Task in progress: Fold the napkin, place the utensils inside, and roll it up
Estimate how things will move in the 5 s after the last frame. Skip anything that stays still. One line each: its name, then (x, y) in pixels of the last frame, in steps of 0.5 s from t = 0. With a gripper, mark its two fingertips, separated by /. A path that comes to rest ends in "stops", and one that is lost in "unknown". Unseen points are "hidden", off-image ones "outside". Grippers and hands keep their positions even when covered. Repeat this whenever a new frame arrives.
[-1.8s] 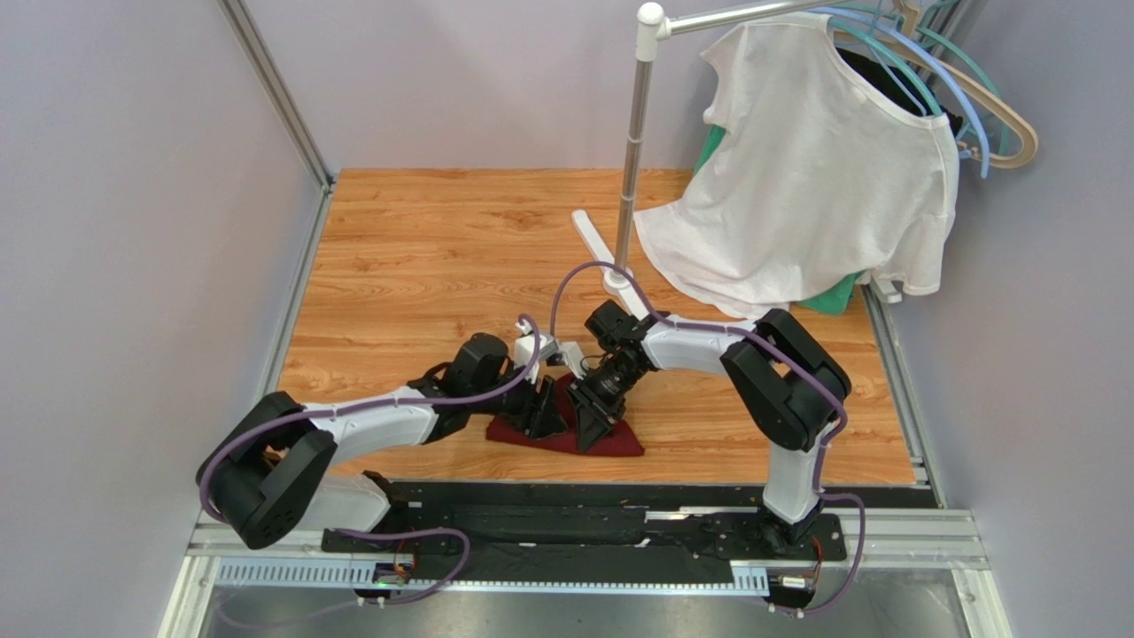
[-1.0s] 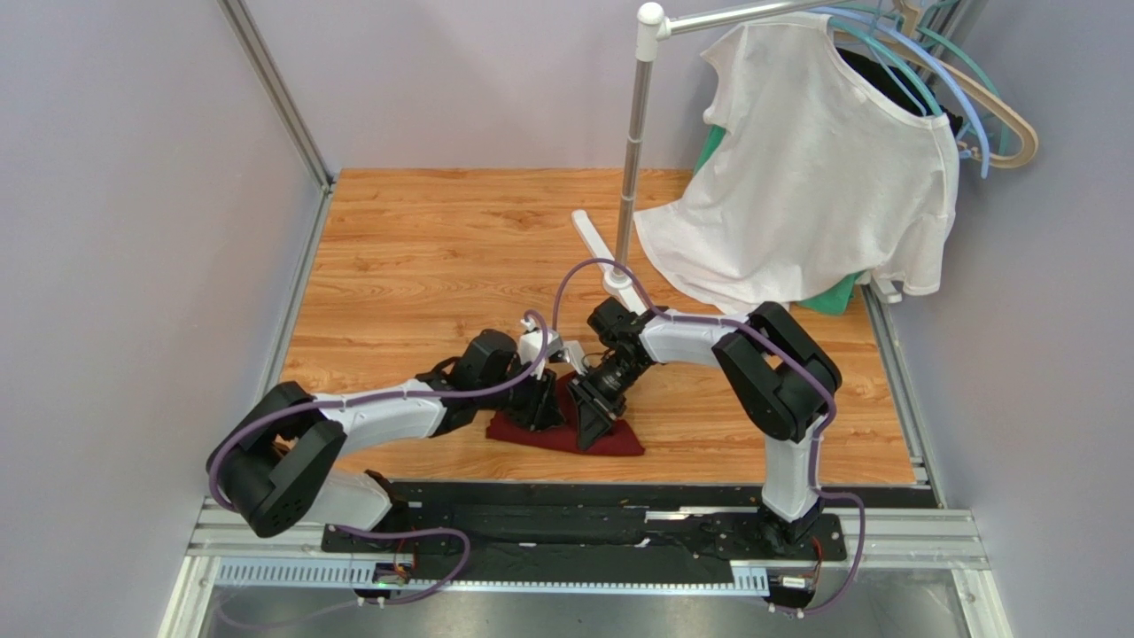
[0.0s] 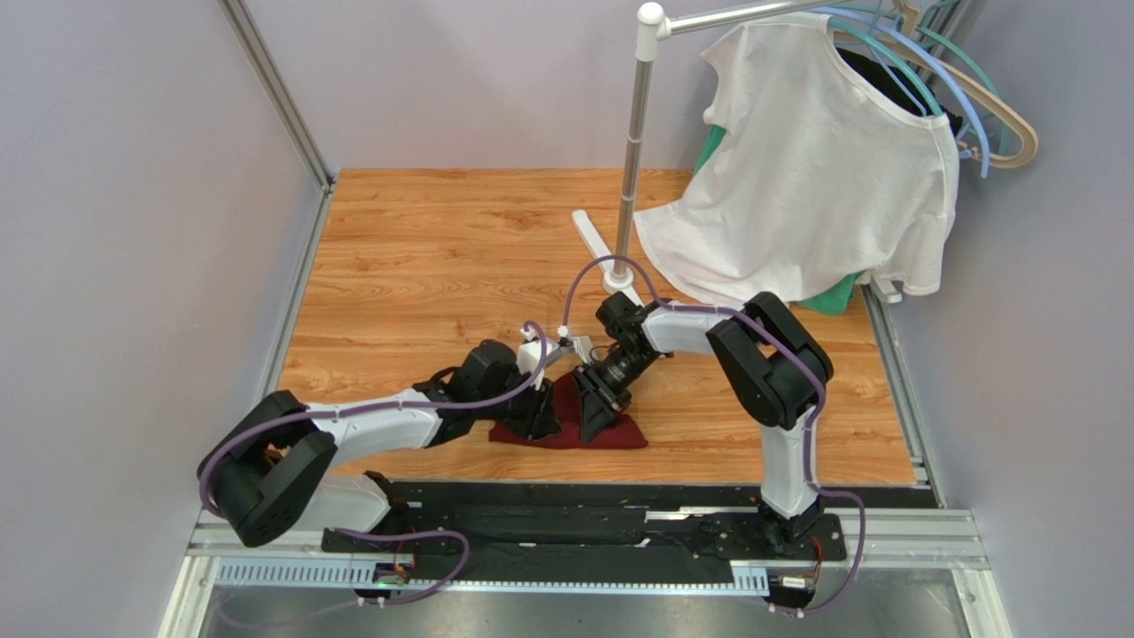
dark red napkin: (569, 418) (576, 415) (579, 413) (575, 408) (571, 402) (567, 400) (567, 398) (564, 398) (555, 401) stops
robot's left gripper: (552, 423)/(560, 429) (562, 421)/(569, 426) (566, 418)/(572, 422) (560, 414)/(567, 416) (553, 400)/(560, 400) (551, 395)/(559, 395) (536, 349)/(561, 351) (479, 372)/(506, 366) (478, 371)/(502, 362) (488, 373)/(494, 371) (499, 378)/(503, 376)
robot's right gripper: (583, 437)/(588, 434) (616, 398)/(632, 391) (608, 404)/(625, 386) (599, 427)/(615, 406) (591, 429)/(607, 409) (585, 431)/(604, 414) (589, 424)/(595, 420) (582, 427)/(589, 423) (571, 430)/(577, 426) (571, 430)/(576, 427) (567, 445)/(601, 422)

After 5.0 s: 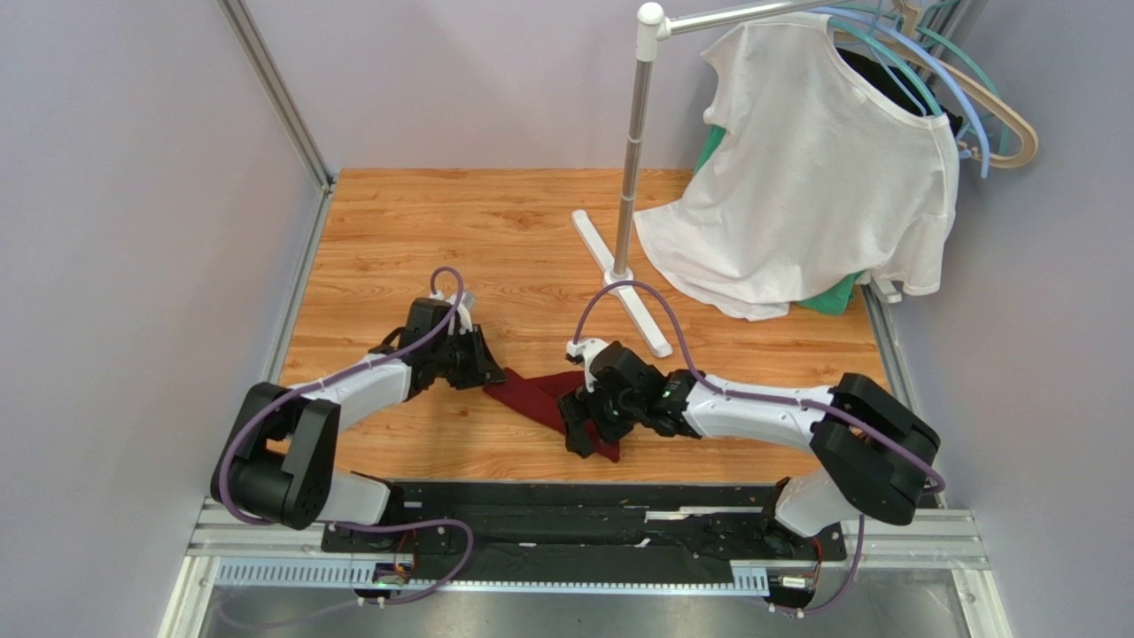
robot's left gripper: (499, 378)/(503, 377) (504, 382)/(508, 381) (504, 383)/(508, 382) (492, 380)/(513, 376) (471, 366)/(500, 360) (480, 376)/(507, 372) (487, 383)/(508, 380) (501, 382)/(501, 382) (504, 384)/(504, 384) stops
robot's right gripper: (569, 445)/(604, 422) (546, 434)/(579, 398) (534, 445)/(555, 415) (544, 433)/(552, 424) (547, 429)/(553, 425) (543, 429)/(547, 425) (544, 426)/(548, 423) (544, 425)/(549, 422) (554, 421)/(573, 408) (571, 403)/(597, 383) (546, 434)/(569, 400)

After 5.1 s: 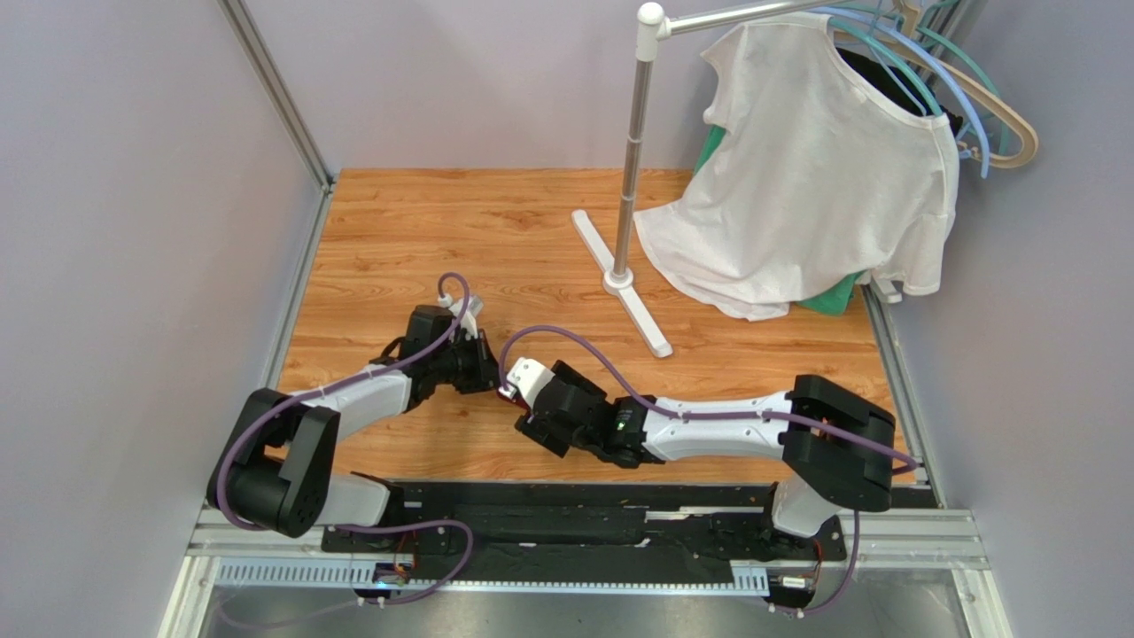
robot's left gripper: (511, 382)/(511, 382) (511, 381)/(511, 381) (512, 382)/(512, 382) (497, 380)/(522, 375) (477, 371)/(508, 364) (485, 382)/(513, 376) (495, 377)/(518, 375) (509, 376)/(517, 375) (516, 377)/(516, 377) stops
robot's right gripper: (549, 425)/(572, 391) (552, 428)/(571, 398) (555, 426)/(568, 404) (558, 418)/(563, 410) (557, 414)/(563, 408) (560, 410)/(565, 405) (560, 407)/(564, 405) (562, 408)/(565, 406) (563, 405)/(574, 399) (579, 381)/(600, 366) (563, 416)/(580, 389)

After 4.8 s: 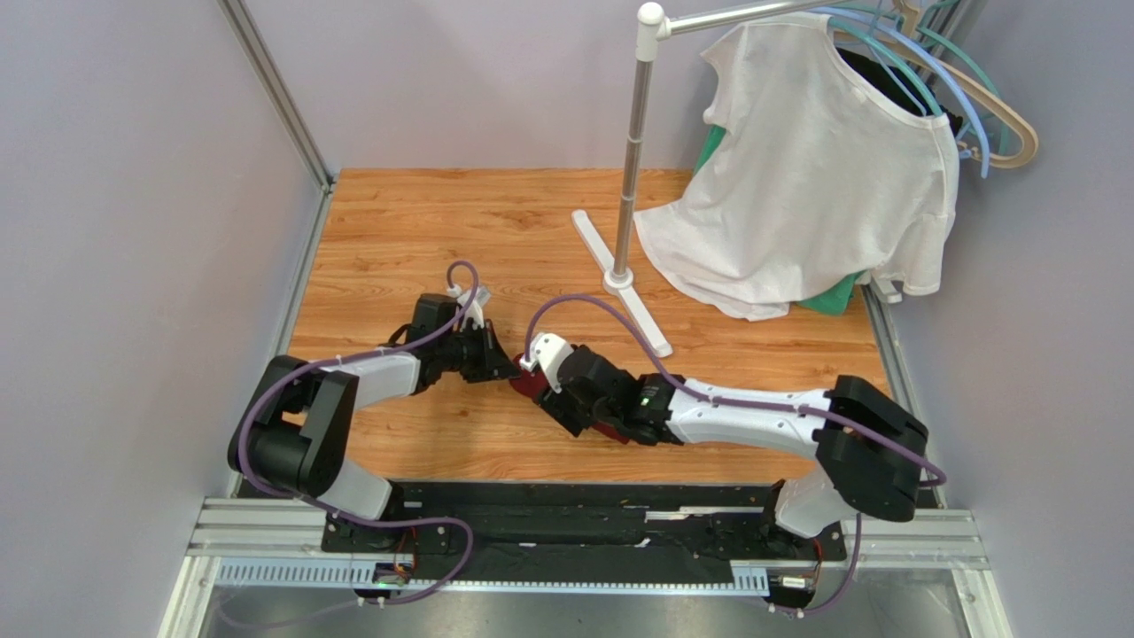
robot's left gripper: (518, 372)/(518, 372) (519, 373)/(519, 373) (519, 373)/(519, 373) (483, 359)/(519, 351) (477, 364)/(513, 356) (488, 365)/(520, 359) (502, 367)/(520, 363) (513, 364)/(513, 364) stops
robot's right gripper: (560, 409)/(579, 383) (569, 414)/(584, 388) (575, 414)/(580, 404) (570, 407)/(575, 400) (569, 401)/(573, 397) (564, 404)/(567, 401) (564, 403)/(567, 401) (562, 404)/(570, 401) (557, 387)/(592, 358) (548, 410)/(571, 372) (550, 414)/(564, 386)

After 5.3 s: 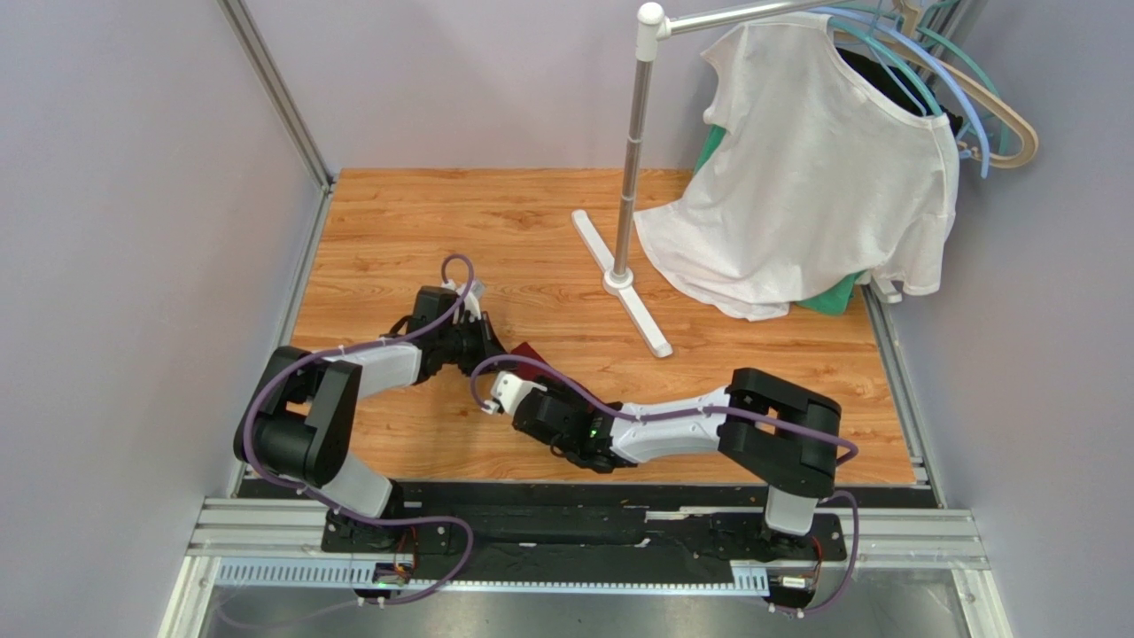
robot's left gripper: (516, 365)/(516, 365) (498, 359)/(526, 352) (481, 356)/(512, 348) (484, 362)/(515, 354) (496, 370)/(520, 363) (505, 366)/(519, 362) (504, 367)/(520, 362) (487, 355)/(516, 347) (468, 347)/(500, 338) stops
robot's right gripper: (555, 410)/(565, 390) (561, 395)/(566, 387) (562, 388)/(567, 383) (553, 393)/(557, 390) (550, 392)/(557, 388) (544, 392)/(560, 381) (548, 384)/(575, 365) (548, 404)/(579, 379) (554, 421)/(586, 392) (555, 415)/(574, 396) (557, 403)/(562, 399)

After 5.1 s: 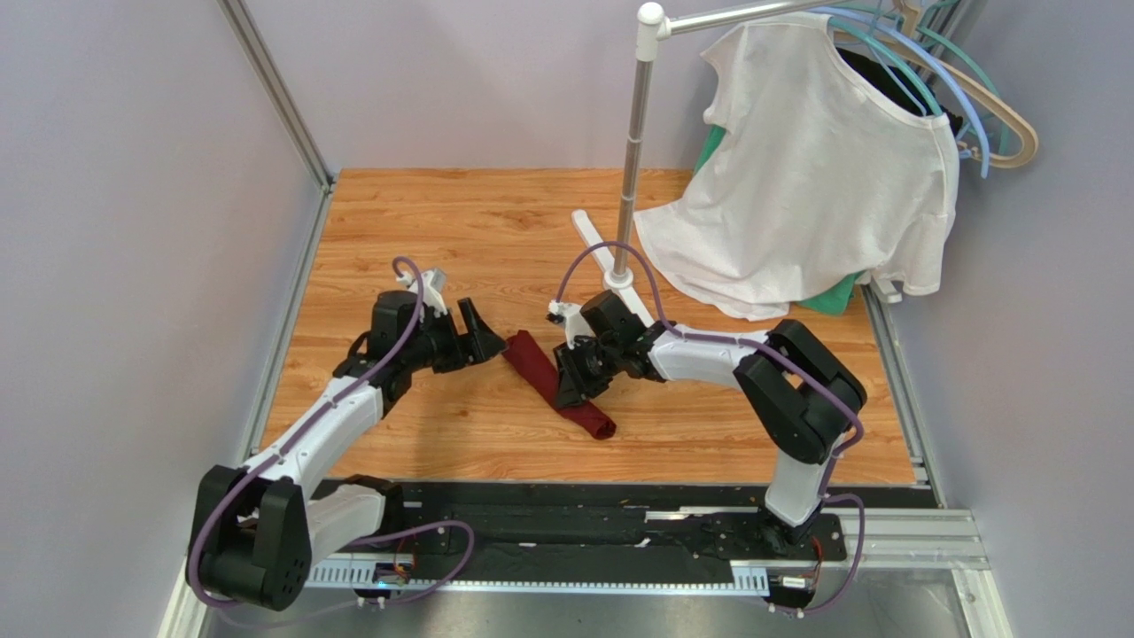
robot's left gripper: (474, 352)/(505, 343) (482, 358)/(511, 350) (490, 351)/(512, 347) (499, 352)/(515, 349) (506, 348)/(511, 347) (511, 343)/(511, 343) (511, 343)/(511, 343) (511, 344)/(511, 344) (511, 345)/(511, 345) (499, 340)/(521, 331) (488, 334)/(513, 325)
robot's right gripper: (556, 404)/(561, 401) (551, 406)/(554, 404) (553, 406)/(556, 406) (555, 405)/(558, 405) (557, 404)/(560, 404) (558, 389)/(583, 383) (544, 381)/(582, 348) (538, 408)/(560, 374) (550, 402)/(561, 384) (552, 393)/(560, 383) (554, 386)/(560, 380)

